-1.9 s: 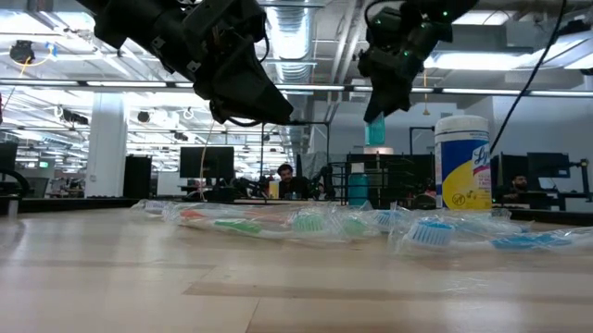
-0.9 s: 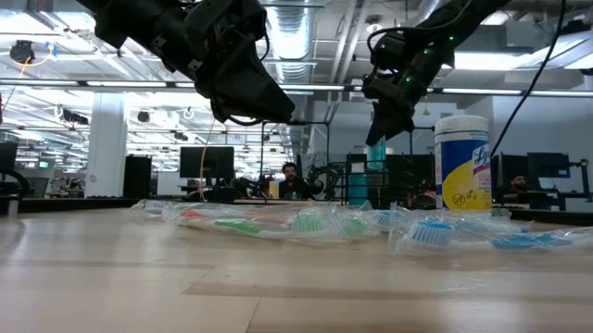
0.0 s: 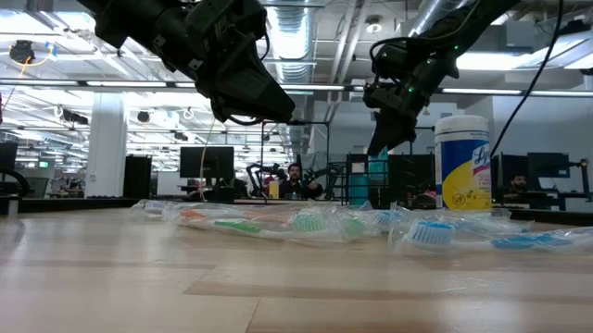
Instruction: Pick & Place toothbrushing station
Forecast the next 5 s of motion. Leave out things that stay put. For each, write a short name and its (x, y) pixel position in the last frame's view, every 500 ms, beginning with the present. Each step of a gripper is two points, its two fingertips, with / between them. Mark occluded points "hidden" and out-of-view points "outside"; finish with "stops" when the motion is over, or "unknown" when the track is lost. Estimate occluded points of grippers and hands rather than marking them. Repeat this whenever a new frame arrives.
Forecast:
small blue mouthwash bottle: (378, 161) (377, 166) (377, 175) (377, 185) stops
robot's left gripper: (292, 118)/(294, 111) (292, 118)/(295, 110) (292, 117)/(295, 110) (293, 117)/(296, 109) (293, 116)/(296, 109) (293, 116)/(296, 109) (289, 117)/(291, 110) (234, 129)/(238, 128) (193, 163)/(199, 165) (158, 197)/(163, 200) (160, 203)/(165, 205)
robot's right gripper: (369, 156)/(371, 158) (369, 160)/(371, 162) (366, 171)/(368, 173) (366, 171)/(369, 174) (366, 171)/(370, 174) (368, 165)/(371, 169) (353, 139)/(356, 144) (343, 129)/(344, 135) (340, 125)/(340, 130) stops

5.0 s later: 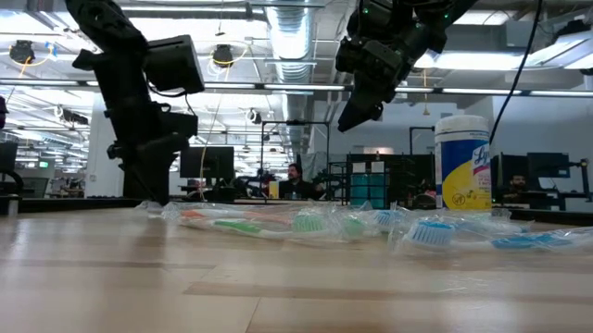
wrapped gray toothbrush: (189, 209) (192, 210) (221, 182) (256, 148) (285, 114) (298, 97) (308, 84) (311, 89) (331, 79) (357, 69) (378, 81)
robot's left gripper: (160, 203)/(165, 205) (144, 215)/(148, 217) (153, 211)/(153, 211) (208, 160)/(208, 160) (254, 105)/(254, 105) (267, 90)/(267, 89) (270, 81)/(270, 80) (272, 83)/(274, 76) (265, 43)/(266, 28) (257, 36)/(257, 20) (259, 32)/(259, 17)
robot's right gripper: (340, 124)/(339, 129) (337, 122)/(337, 128) (326, 110)/(324, 115) (318, 104)/(316, 104) (312, 89)/(311, 84) (301, 84)/(298, 74) (280, 88)/(278, 77) (291, 101)/(291, 101) (301, 93)/(301, 93) (334, 51)/(334, 51) (355, 56)/(355, 56)

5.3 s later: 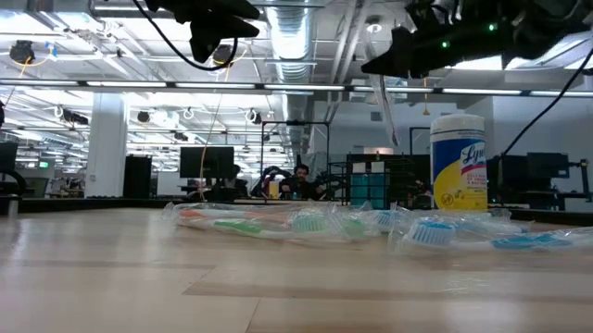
wrapped gray toothbrush: (382, 93) (398, 113) (403, 124) (407, 135) (407, 144) (408, 154) (409, 160) stops
robot's left gripper: (259, 32)/(259, 18) (259, 31)/(259, 17) (260, 29)/(260, 15) (260, 29)/(260, 15) (261, 27)/(261, 12) (262, 26)/(262, 12) (262, 26)/(262, 12) (264, 43)/(264, 30) (271, 129)/(274, 121) (258, 189)/(260, 185) (256, 195)/(260, 192)
robot's right gripper: (363, 69)/(363, 69) (382, 87)/(382, 87) (387, 94)/(387, 94) (397, 96)/(397, 96) (397, 99)/(399, 100) (396, 104)/(400, 107) (394, 90)/(402, 96) (397, 70)/(403, 76) (385, 67)/(387, 72) (384, 61)/(386, 66) (384, 61)/(386, 66)

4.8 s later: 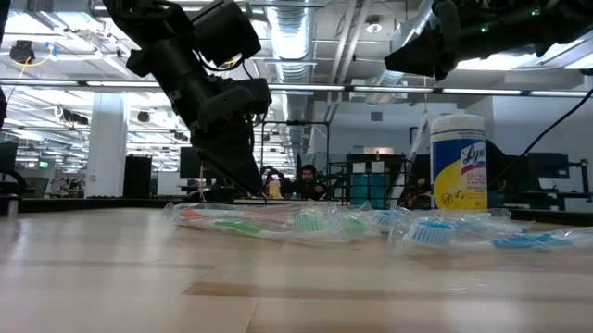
wrapped orange toothbrush: (259, 214) (259, 214) (259, 214) (263, 206) (268, 194) (287, 111) (307, 48) (329, 33) (343, 34) stops
robot's left gripper: (257, 192)/(261, 190) (256, 195)/(261, 192) (253, 204)/(258, 203) (247, 221)/(250, 222) (259, 200)/(259, 200) (289, 102)/(289, 102) (308, 43)/(308, 43) (329, 23)/(329, 23) (343, 30)/(343, 29) stops
robot's right gripper: (384, 61)/(386, 66) (384, 62)/(386, 66) (385, 63)/(386, 67) (385, 65)/(386, 69) (385, 66)/(387, 70) (386, 67)/(387, 72) (384, 34)/(383, 42) (385, 13)/(383, 22) (382, 13)/(380, 23) (364, 9)/(362, 19) (355, 12)/(354, 22)

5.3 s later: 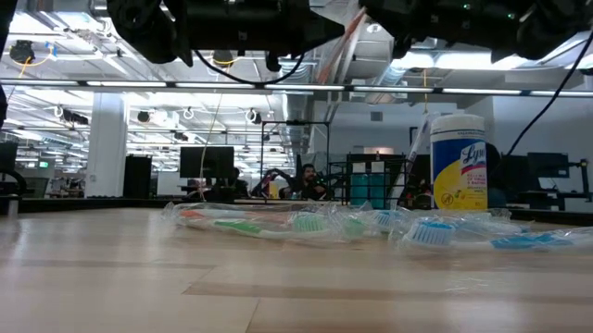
wrapped orange toothbrush: (347, 36) (360, 50) (373, 64) (387, 84) (396, 106) (399, 117) (401, 121) (403, 130) (405, 134) (407, 137) (409, 148)
robot's right gripper: (359, 0)/(358, 1) (359, 14)/(358, 15) (374, 38)/(374, 38) (393, 69)/(393, 69) (398, 90)/(398, 90) (402, 96)/(402, 96) (402, 94)/(402, 94) (404, 103)/(404, 103) (403, 103)/(405, 105) (402, 101)/(406, 104) (404, 100)/(412, 106)

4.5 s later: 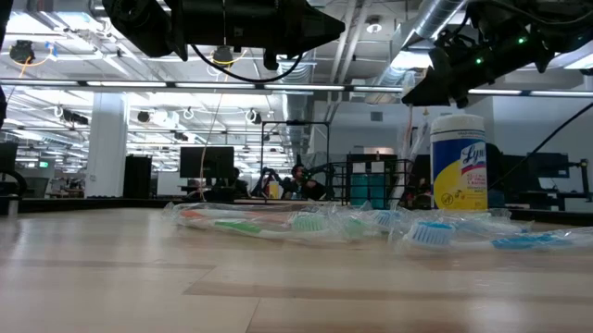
wrapped orange toothbrush: (407, 137) (409, 148) (410, 151) (405, 155) (403, 158) stops
robot's left gripper: (341, 31)/(345, 26) (341, 31)/(345, 26) (340, 33)/(345, 27) (340, 34)/(344, 29) (340, 35)/(344, 30) (340, 39)/(344, 35) (340, 72)/(344, 68) (316, 136)/(319, 133) (275, 182)/(277, 180) (261, 193)/(264, 191) (251, 222)/(253, 223)
robot's right gripper: (402, 101)/(406, 104) (404, 100)/(412, 106) (403, 97)/(407, 100) (390, 111)/(393, 113) (386, 106)/(392, 111) (382, 91)/(391, 97) (380, 83)/(384, 91) (391, 87)/(390, 94) (391, 102)/(388, 107) (388, 117)/(386, 121) (385, 106)/(382, 112)

